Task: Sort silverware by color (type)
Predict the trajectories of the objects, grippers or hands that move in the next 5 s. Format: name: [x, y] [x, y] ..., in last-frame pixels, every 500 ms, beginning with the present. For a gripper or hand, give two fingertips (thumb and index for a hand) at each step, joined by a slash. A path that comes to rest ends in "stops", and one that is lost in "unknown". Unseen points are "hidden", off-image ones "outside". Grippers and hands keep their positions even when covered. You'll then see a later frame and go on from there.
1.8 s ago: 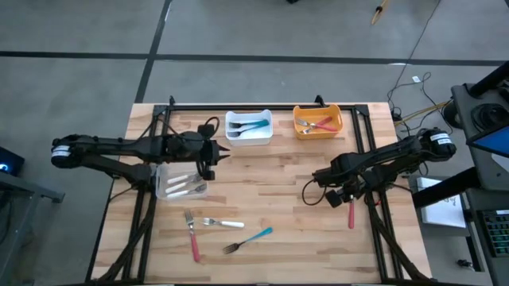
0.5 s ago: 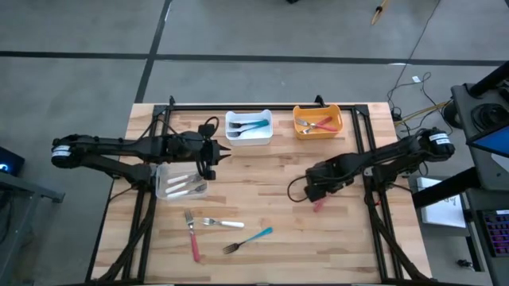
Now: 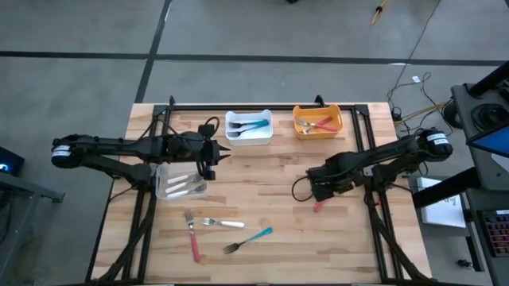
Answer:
pink-handled fork: [332, 195] [328, 192] [319, 187] [315, 186] [315, 186] [313, 186] [303, 178] [285, 151] [294, 127] [306, 114] [310, 110]
robot's left gripper: [230, 151]/[230, 154] [230, 151]/[230, 154] [230, 150]/[231, 153] [230, 150]/[231, 153] [230, 150]/[231, 153] [231, 149]/[231, 152] [232, 148]/[232, 151] [235, 145]/[235, 148] [224, 113]/[225, 116] [219, 108]/[220, 111] [214, 84]/[216, 87]
robot's right gripper: [331, 197]/[339, 194] [339, 193]/[344, 189] [318, 173]/[319, 172] [309, 188]/[312, 186] [310, 190]/[317, 185] [313, 186]/[315, 185] [303, 179]/[304, 178] [285, 153]/[285, 152] [291, 123]/[291, 122] [307, 114]/[307, 113] [311, 112]/[311, 110]

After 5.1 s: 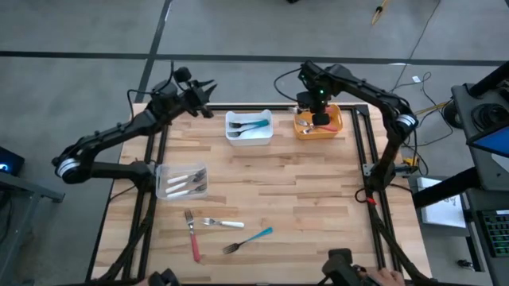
pink-handled fork: [310, 110] [316, 112] [318, 114] [317, 119] [316, 123] stops
hand on the left: [153, 284]/[146, 280] [157, 278]/[148, 265] [156, 275]/[146, 260] [155, 275]/[145, 260] [155, 276]/[145, 261] [156, 278]/[146, 265] outside outside outside outside outside
hand on the right: [360, 273]/[372, 270] [363, 269]/[374, 261] [355, 260]/[368, 253] [356, 261]/[369, 254] [357, 261]/[370, 256] outside outside outside outside outside outside
robot's left gripper: [214, 81]/[216, 84] [214, 70]/[216, 73] [211, 65]/[213, 67] [209, 64]/[211, 66] [209, 64]/[211, 66] [210, 64]/[212, 67] [234, 105]/[235, 108] [241, 158]/[240, 161] [222, 208]/[222, 210] [202, 239]/[203, 240] [211, 237]/[211, 238]
robot's right gripper: [311, 112]/[311, 111] [317, 114]/[316, 113] [316, 115]/[316, 114] [319, 122]/[317, 120] [320, 115]/[318, 112] [326, 92]/[326, 91] [301, 106]/[301, 105] [284, 131]/[284, 130] [285, 155]/[286, 154] [275, 157]/[275, 156] [277, 158]/[277, 157]

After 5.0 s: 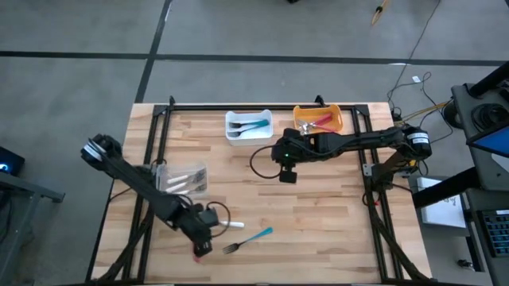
white-handled fork: [224, 223] [224, 223] [224, 223] [224, 224] [225, 228] [229, 231] stops
robot's left gripper: [211, 237]/[211, 238] [224, 221]/[224, 224] [226, 217]/[226, 224] [226, 221]/[226, 228] [228, 225]/[228, 227] [228, 225]/[228, 225] [224, 231]/[224, 234] [224, 227]/[222, 235] [224, 230]/[223, 236] [225, 231]/[225, 231] [226, 230]/[226, 232]
robot's right gripper: [277, 158]/[277, 157] [278, 159]/[278, 158] [278, 159]/[278, 158] [279, 160]/[279, 159] [281, 166]/[281, 165] [278, 180]/[278, 180] [277, 184]/[277, 183] [276, 184]/[277, 183] [275, 182]/[275, 181] [275, 186]/[276, 185] [275, 192]/[276, 188]

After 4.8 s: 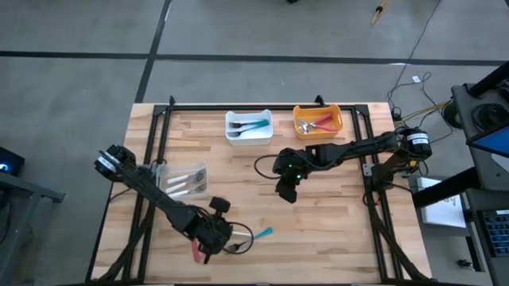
white-handled fork: [229, 231] [231, 232] [233, 233] [234, 225] [240, 218] [247, 214] [252, 211] [254, 204] [252, 191] [251, 178] [252, 165]
robot's left gripper: [226, 227]/[226, 227] [224, 227]/[223, 233] [223, 230]/[222, 236] [225, 227]/[225, 227] [229, 213]/[229, 213] [239, 202]/[239, 202] [244, 203]/[244, 203] [247, 200]/[247, 200] [250, 192]/[248, 194] [243, 179]/[242, 183] [228, 160]/[230, 166]
robot's right gripper: [276, 191]/[276, 188] [275, 191]/[276, 185] [274, 190]/[275, 183] [273, 188]/[275, 182] [268, 195]/[269, 188] [257, 215]/[255, 209] [254, 217]/[250, 211] [251, 214]/[250, 213] [249, 207]/[248, 206] [247, 193]/[246, 192] [250, 160]/[250, 159]

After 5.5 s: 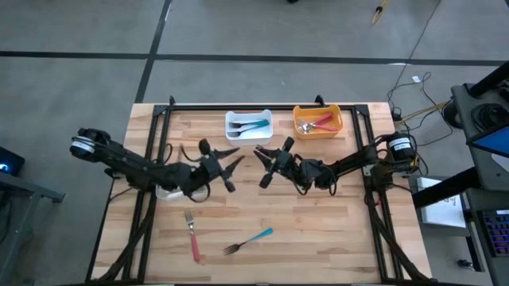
white-handled fork: [258, 151] [259, 153] [260, 153] [258, 156] [258, 156] [259, 156] [260, 155] [257, 165] [251, 182] stops
robot's left gripper: [240, 148]/[243, 154] [254, 147]/[258, 153] [259, 143]/[266, 153] [262, 146]/[268, 157] [263, 147]/[268, 157] [264, 149]/[267, 154] [265, 151]/[265, 152] [259, 154]/[259, 154] [253, 182]/[253, 182] stops
robot's right gripper: [255, 150]/[255, 149] [257, 152]/[258, 151] [258, 151]/[259, 151] [256, 154]/[257, 153] [256, 154]/[257, 153] [256, 155]/[257, 154] [256, 156]/[258, 153] [258, 159]/[262, 153] [262, 184]/[263, 176] [251, 199]/[250, 192] [247, 190]/[247, 189]

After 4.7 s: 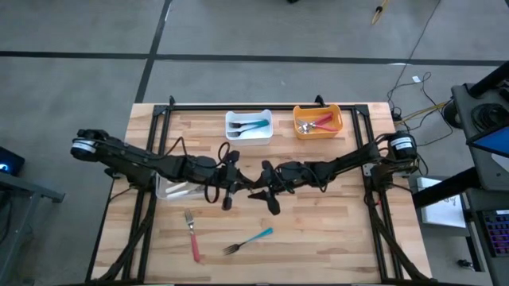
white-handled fork: [252, 188] [251, 183] [254, 170] [264, 159] [268, 155] stops
robot's left gripper: [256, 185]/[256, 185] [256, 179]/[256, 179] [254, 165]/[255, 172] [254, 154]/[256, 163] [265, 151]/[268, 160] [270, 150]/[274, 158] [271, 151]/[274, 157] [271, 151]/[274, 157] [273, 154]/[275, 159] [274, 156]/[274, 156] [269, 154]/[269, 154]
robot's right gripper: [248, 196]/[247, 190] [246, 187]/[246, 186] [248, 173]/[248, 172] [262, 154]/[262, 153] [263, 154]/[264, 153] [265, 153]/[265, 152] [265, 153]/[266, 152] [265, 153]/[266, 152] [265, 153]/[266, 152] [265, 153]/[266, 152] [264, 154]/[269, 150]

